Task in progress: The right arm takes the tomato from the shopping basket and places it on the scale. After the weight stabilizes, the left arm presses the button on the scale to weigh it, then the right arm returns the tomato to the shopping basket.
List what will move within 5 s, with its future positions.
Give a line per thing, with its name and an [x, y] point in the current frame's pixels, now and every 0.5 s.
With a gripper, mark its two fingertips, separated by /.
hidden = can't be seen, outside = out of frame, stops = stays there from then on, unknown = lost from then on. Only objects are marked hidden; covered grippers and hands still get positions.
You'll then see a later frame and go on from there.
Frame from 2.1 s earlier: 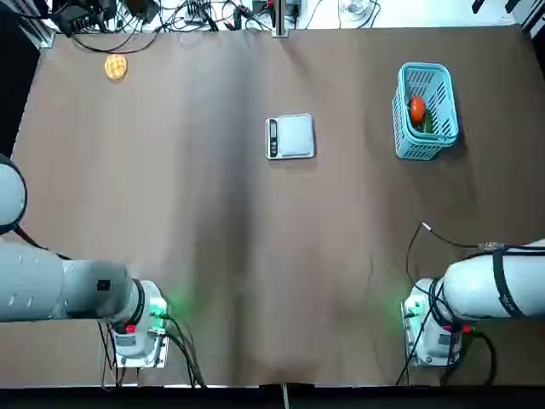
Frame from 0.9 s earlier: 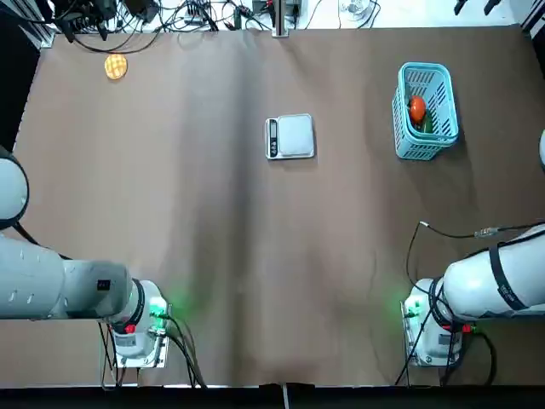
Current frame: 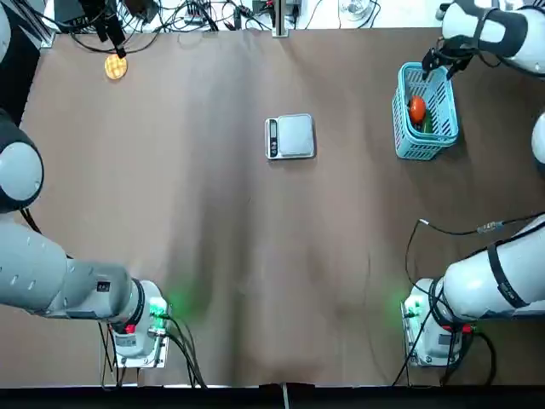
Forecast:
red tomato: [416, 109] [416, 109] [416, 109] [416, 109] [417, 110] [403, 99] [388, 87] [371, 81] [347, 96] [322, 110] [310, 120]
left gripper: [104, 41]/[123, 57] [118, 47]/[124, 58] [130, 46]/[133, 55] [138, 56]/[141, 62] [138, 57]/[141, 62] [146, 60]/[150, 64] [155, 63]/[158, 66] [166, 67]/[169, 69] [184, 77]/[187, 79] [203, 87]/[206, 89] [219, 96]/[221, 98]
right gripper: [424, 78]/[448, 79] [412, 91]/[436, 96] [408, 104]/[431, 107] [408, 108]/[429, 115] [409, 107]/[425, 114] [395, 97]/[412, 102] [381, 87]/[398, 89] [365, 81]/[382, 82] [341, 96]/[357, 97] [318, 111]/[332, 112] [306, 121]/[319, 122]

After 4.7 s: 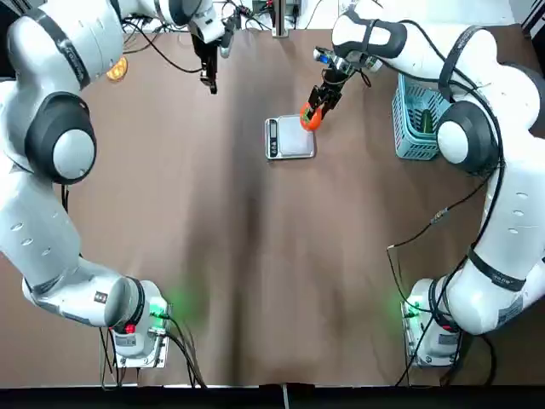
red tomato: [311, 117] [309, 123] [306, 126] [306, 127] [311, 133] [307, 135] [300, 135] [295, 135] stops
left gripper: [212, 91]/[215, 94] [224, 100]/[227, 102] [234, 110]/[237, 111] [248, 118]/[250, 120] [261, 129]/[263, 130] [266, 138]/[269, 140] [270, 148]/[272, 149] [272, 156]/[275, 156] stops
right gripper: [307, 118]/[320, 118] [305, 123]/[318, 124] [303, 127]/[316, 127] [302, 125]/[317, 126] [301, 123]/[318, 124] [301, 121]/[318, 122] [323, 85]/[341, 85] [353, 42]/[373, 40] [411, 12]/[437, 9] [447, 23]/[477, 19] [458, 31]/[490, 27]

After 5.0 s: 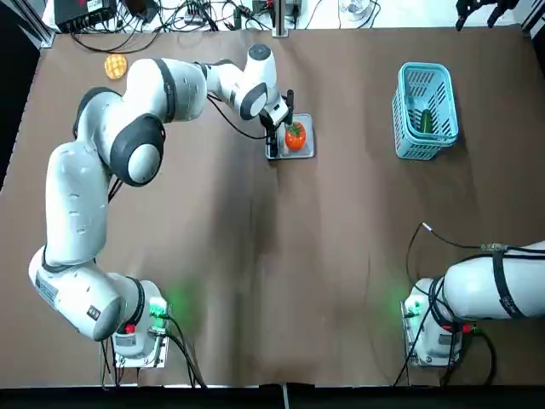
left gripper: [272, 157]/[275, 157] [272, 157]/[275, 157] [272, 157]/[275, 157] [272, 157]/[275, 157] [272, 156]/[275, 156] [272, 156]/[275, 156] [257, 114]/[260, 115] [227, 74]/[231, 76] [182, 60]/[185, 62] [157, 50]/[161, 54] [141, 40]/[146, 45]
right gripper: [458, 31]/[490, 27] [460, 28]/[492, 26] [459, 28]/[491, 26] [459, 28]/[491, 26] [459, 28]/[491, 26] [459, 28]/[491, 26] [459, 29]/[491, 26] [447, 31]/[477, 30] [383, 44]/[404, 55] [347, 68]/[364, 82] [325, 94]/[339, 107]

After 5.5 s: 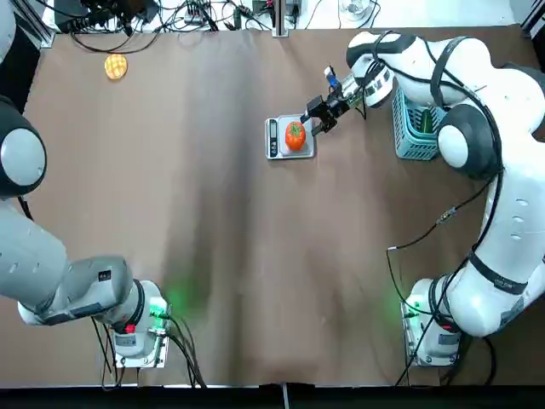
red tomato: [295, 135] [295, 135] [295, 135] [295, 136] [294, 136] [300, 118] [319, 95] [367, 70] [410, 63] [426, 69] [430, 77]
left gripper: [124, 29]/[129, 36] [118, 27]/[125, 33] [112, 26]/[120, 30] [77, 31]/[105, 32] [73, 33]/[104, 32] [73, 34]/[104, 32] [72, 34]/[104, 32] [72, 34]/[105, 32] [78, 39]/[112, 37] [85, 45]/[119, 43] [79, 41]/[114, 38]
right gripper: [301, 122]/[313, 135] [299, 125]/[311, 138] [297, 128]/[308, 142] [295, 129]/[307, 142] [292, 132]/[305, 141] [298, 115]/[310, 124] [316, 91]/[329, 100] [362, 67]/[377, 71] [404, 62]/[421, 60] [420, 68]/[439, 67] [422, 75]/[442, 76]

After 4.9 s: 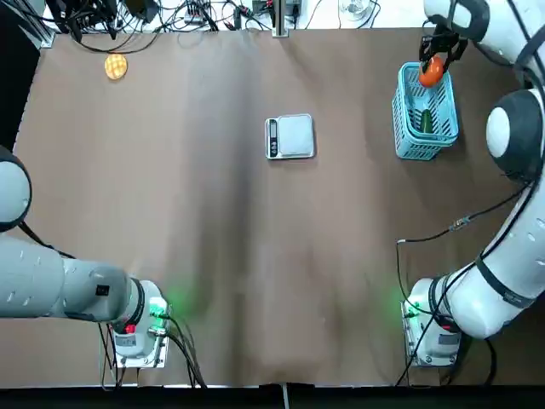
red tomato: [431, 72] [426, 90] [423, 103] [421, 107] [419, 109] [418, 109] [417, 107] [417, 103] stops
right gripper: [423, 71]/[444, 71] [418, 88]/[438, 89] [414, 100]/[434, 102] [412, 105]/[431, 106] [410, 106]/[431, 108] [409, 106]/[434, 107] [410, 102]/[438, 102] [426, 69]/[454, 71] [450, 27]/[480, 27] [481, 5]/[515, 1] [483, 3]/[516, 0]

